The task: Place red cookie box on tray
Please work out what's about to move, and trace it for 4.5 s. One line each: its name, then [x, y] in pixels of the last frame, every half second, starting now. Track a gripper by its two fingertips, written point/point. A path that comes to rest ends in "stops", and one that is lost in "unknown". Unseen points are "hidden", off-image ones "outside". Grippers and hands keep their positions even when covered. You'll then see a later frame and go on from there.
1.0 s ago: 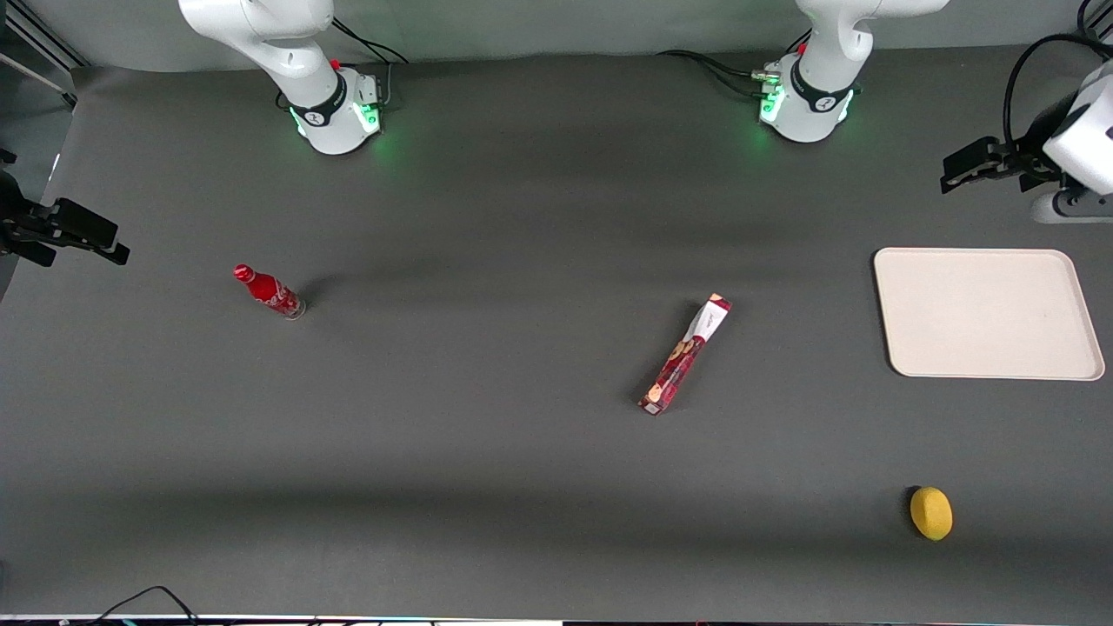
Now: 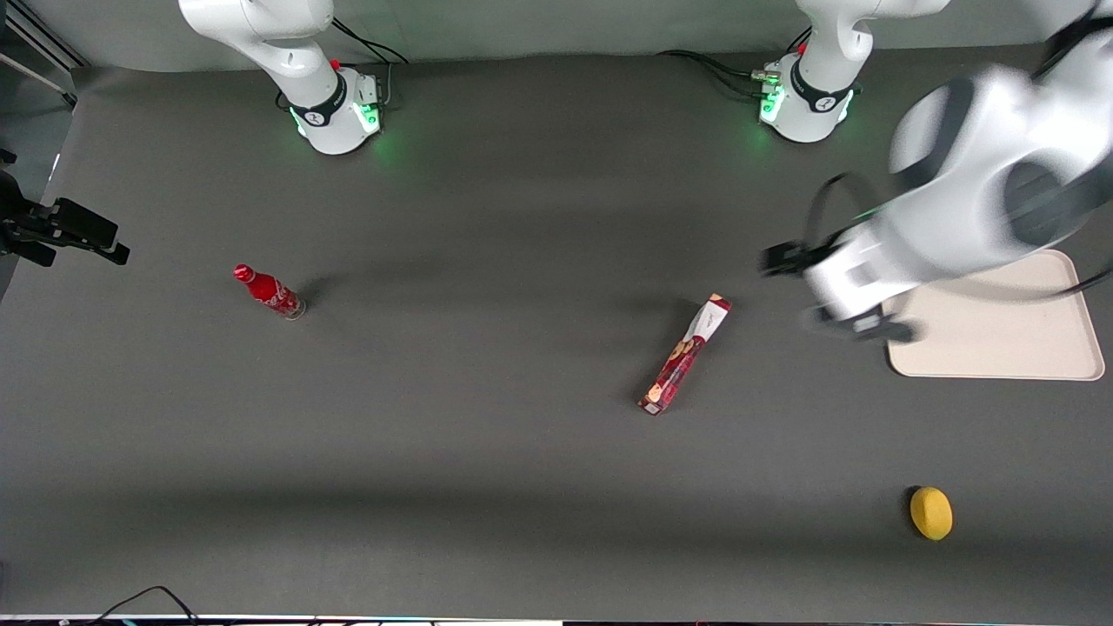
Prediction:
red cookie box: [685, 353] [684, 354] [684, 355] [830, 343] [1004, 328] [1061, 326] [1092, 328] [1093, 317] [1083, 315] [1083, 315]
right gripper: [763, 259]/[765, 273] [725, 293]/[735, 304] [686, 327]/[704, 334] [810, 306]/[824, 312] [966, 274]/[974, 281] [1027, 276]/[1033, 283] [1066, 287]/[1072, 294] [1072, 278]/[1078, 285] [1064, 271]/[1071, 280] outside

